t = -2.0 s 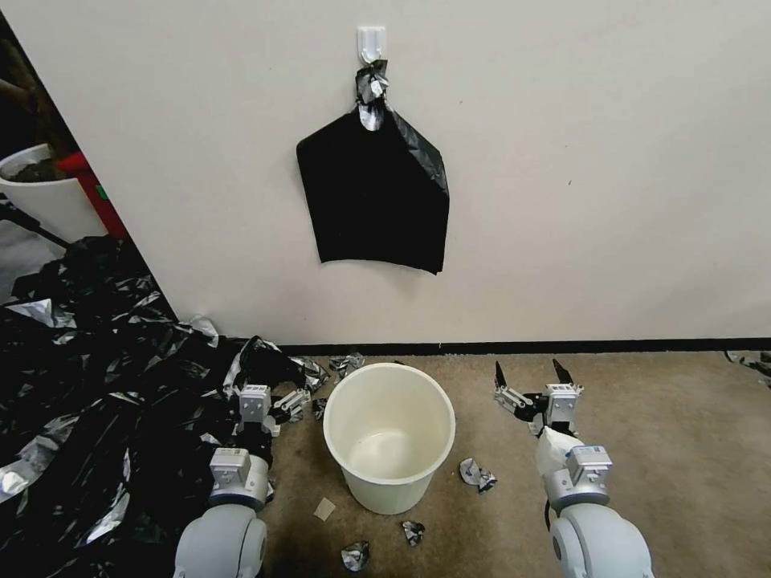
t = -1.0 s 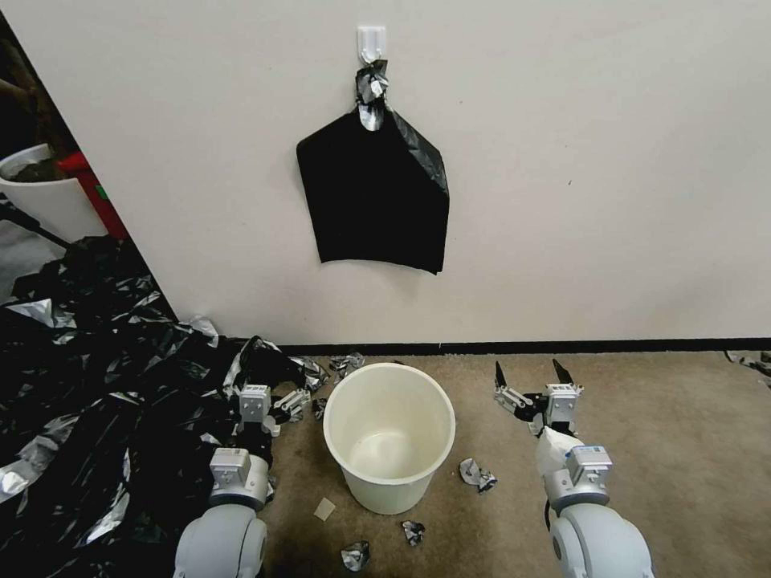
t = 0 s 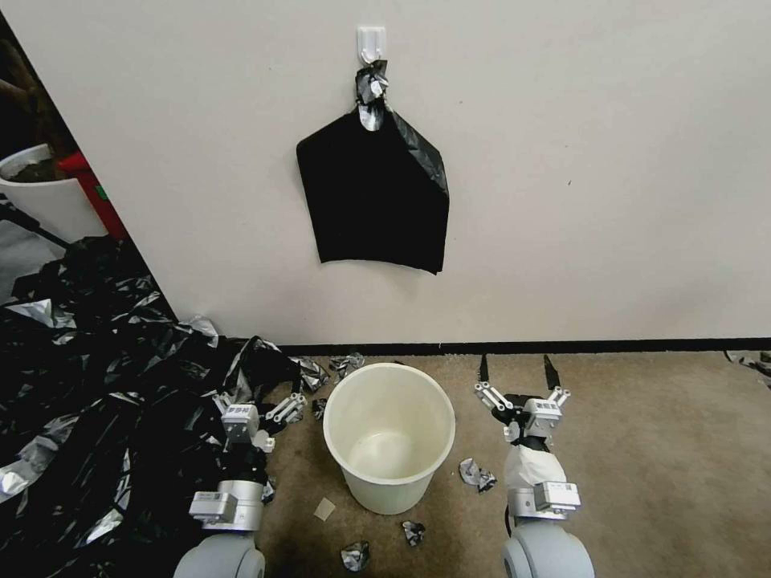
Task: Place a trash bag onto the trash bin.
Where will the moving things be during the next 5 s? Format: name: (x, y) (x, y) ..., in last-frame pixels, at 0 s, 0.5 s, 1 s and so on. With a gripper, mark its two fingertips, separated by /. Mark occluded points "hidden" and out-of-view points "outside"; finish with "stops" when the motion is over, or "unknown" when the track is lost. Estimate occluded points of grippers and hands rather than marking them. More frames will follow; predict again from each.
robot's left gripper: (245, 368)/(302, 367) (232, 366)/(293, 365) (219, 369)/(274, 359) (188, 384)/(248, 370) (165, 393)/(229, 376) (161, 397)/(226, 379) (160, 397)/(225, 380) (163, 398)/(228, 381) (162, 400)/(227, 383) stops
robot's right gripper: (551, 362)/(491, 355) (534, 313)/(474, 323) (442, 220)/(418, 193) (396, 143)/(373, 106) (387, 133)/(362, 97) (382, 128)/(355, 93) (375, 110)/(352, 84) (364, 104)/(358, 97) (360, 100)/(360, 100) (354, 141)/(340, 135) (383, 132)/(353, 112)

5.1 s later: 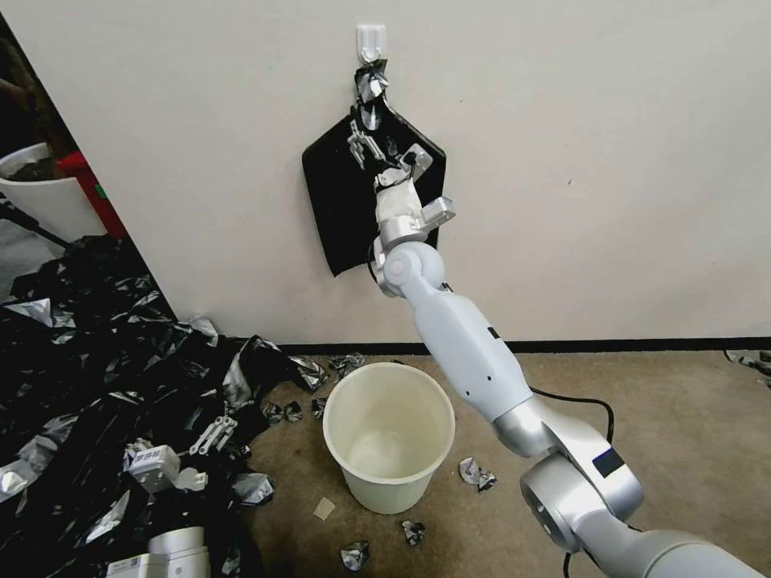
black trash bag: (372, 185) (370, 185) (365, 182) (360, 179) (356, 175) (355, 174) (355, 178) (354, 189) (368, 186) stops
robot's left gripper: (154, 402)/(221, 384) (156, 402)/(222, 384) (158, 403)/(224, 386) (160, 403)/(226, 387) (158, 406)/(224, 389) (158, 407)/(223, 390) (155, 405)/(221, 388) (154, 387)/(218, 372) (165, 381)/(228, 367) (180, 373)/(240, 361) (168, 374)/(230, 360)
robot's right gripper: (386, 129)/(353, 105) (381, 108)/(354, 87) (369, 98)/(360, 91) (363, 95)/(363, 94) (339, 115)/(339, 115) (321, 156)/(321, 156) (309, 220)/(309, 220) (314, 280)/(314, 280) (349, 258)/(347, 260) (451, 245)/(414, 253) (424, 155)/(366, 183)

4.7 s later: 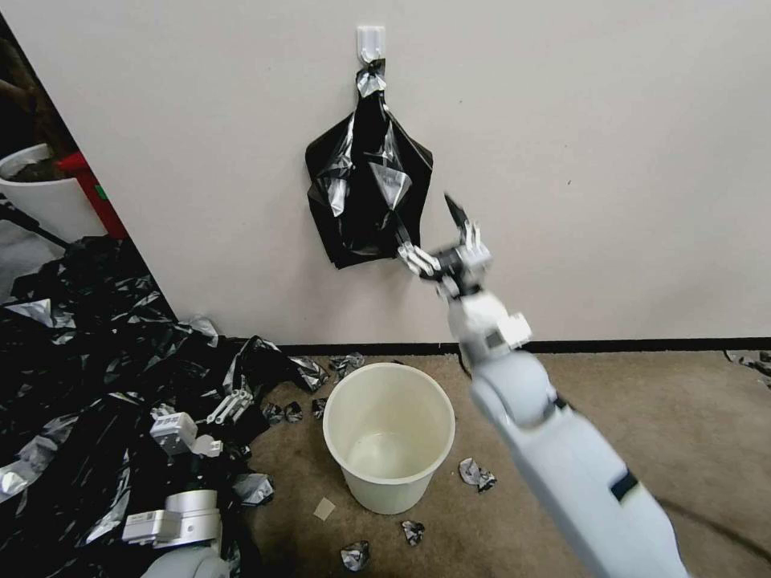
black trash bag: (369, 183) (369, 183) (369, 183) (368, 182) (360, 174) (358, 167) (359, 164) (364, 163) (362, 162) (354, 179) (358, 232)
robot's left gripper: (178, 371)/(239, 359) (165, 375)/(227, 361) (161, 371)/(223, 357) (158, 365)/(221, 351) (181, 247)/(240, 249) (248, 137)/(301, 170) (292, 137)/(323, 193) (319, 157)/(335, 201) (321, 177)/(326, 188) (308, 197)/(308, 197) (300, 234)/(300, 234)
robot's right gripper: (444, 190)/(392, 208) (418, 164)/(364, 195) (396, 170)/(370, 189) (391, 201)/(391, 201) (389, 171)/(389, 171) (379, 159)/(379, 159) (378, 157)/(377, 157) (381, 150)/(380, 151) (389, 152)/(388, 152) (408, 198)/(408, 198) (414, 248)/(414, 248)

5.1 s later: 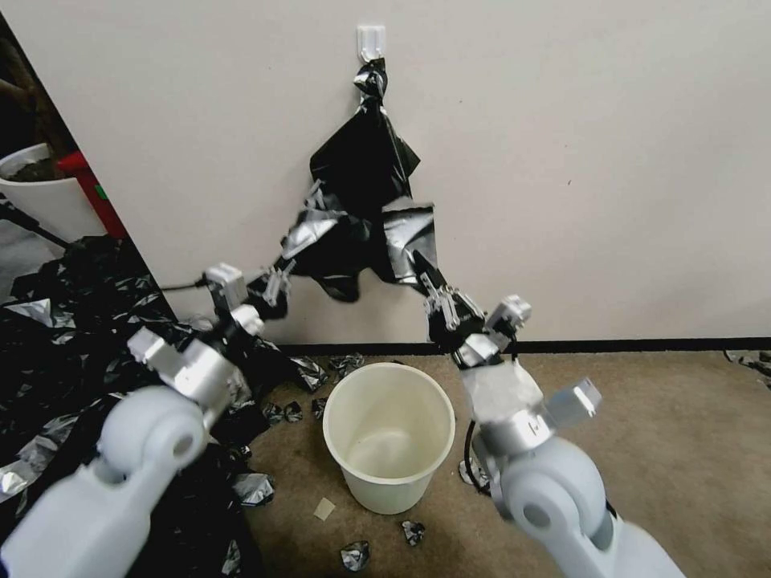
black trash bag: (359, 244) (382, 306) (388, 340) (389, 371) (389, 401) (389, 419) (389, 437) (389, 445) (387, 462) stops
robot's left gripper: (308, 251)/(308, 251) (329, 303)/(330, 303) (323, 330)/(323, 330) (342, 357)/(342, 357) (341, 390)/(342, 390) (331, 410)/(332, 410) (340, 458)/(340, 458) (336, 472)/(337, 472) (338, 481)/(338, 481) (342, 481)/(342, 481) (308, 487)/(334, 491)
robot's right gripper: (418, 258)/(417, 258) (441, 296)/(441, 296) (462, 299)/(462, 299) (450, 337)/(450, 337) (452, 373)/(451, 373) (442, 406)/(441, 406) (449, 452)/(449, 452) (460, 466)/(460, 466) (454, 468)/(454, 468) (460, 462)/(460, 462) (477, 473)/(449, 491)

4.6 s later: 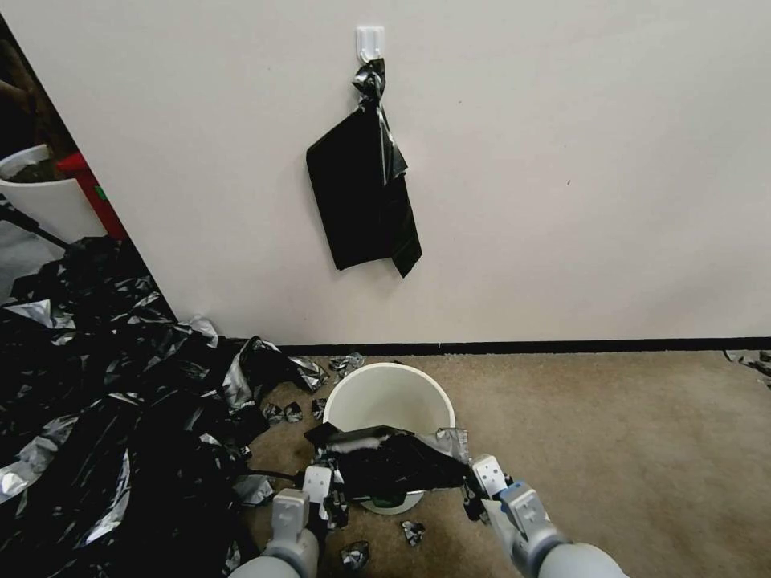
black trash bag: (390, 462) (388, 464) (385, 465) (385, 466) (375, 455) (358, 436) (354, 425) (351, 414) stops
white trash bin: (389, 437) (389, 437) (389, 437) (389, 437) (384, 434) (378, 428) (384, 423) (390, 419) stops
robot's left gripper: (339, 483)/(342, 483) (305, 489)/(338, 495) (296, 444)/(355, 452) (279, 411)/(338, 407) (245, 385)/(305, 376) (250, 388)/(309, 378) (249, 392)/(306, 381) (237, 388)/(293, 376) (201, 387)/(257, 370) (226, 389)/(279, 376) (285, 397)/(329, 385)
robot's right gripper: (462, 464)/(456, 467) (480, 475)/(446, 496) (466, 388)/(413, 411) (423, 357)/(390, 380) (416, 370)/(397, 384) (436, 383)/(432, 384) (445, 394)/(442, 393) (463, 371)/(438, 370) (397, 379)/(351, 381) (385, 388)/(355, 389) (384, 383)/(380, 383)

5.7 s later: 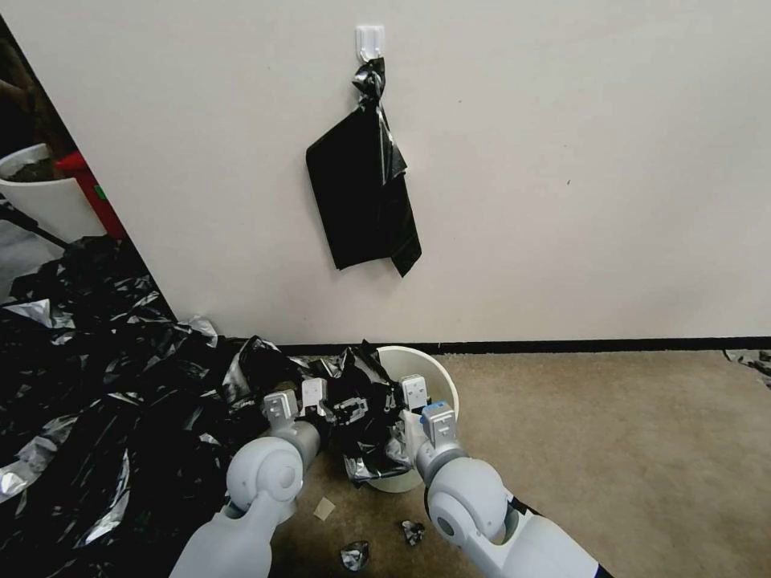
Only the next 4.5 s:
black trash bag: (358, 411) (362, 408) (370, 399) (369, 380) (365, 364) (358, 357) (354, 351) (354, 347) (353, 344) (356, 357)
white trash bin: (394, 418) (394, 420) (389, 427) (375, 400) (362, 368) (357, 356) (353, 349) (352, 345) (354, 342) (357, 354)
robot's left gripper: (328, 405)/(369, 396) (341, 413)/(360, 409) (344, 415)/(346, 415) (327, 375)/(329, 375) (310, 340)/(311, 340) (303, 334)/(304, 334) (300, 342)/(301, 342) stops
robot's right gripper: (387, 380)/(386, 380) (393, 377)/(393, 377) (409, 357)/(409, 357) (451, 367)/(451, 367) (424, 421)/(424, 421) (445, 414)/(419, 419) (422, 377)/(382, 423) (413, 383)/(387, 420) (382, 404)/(375, 414) (350, 431)/(350, 431)

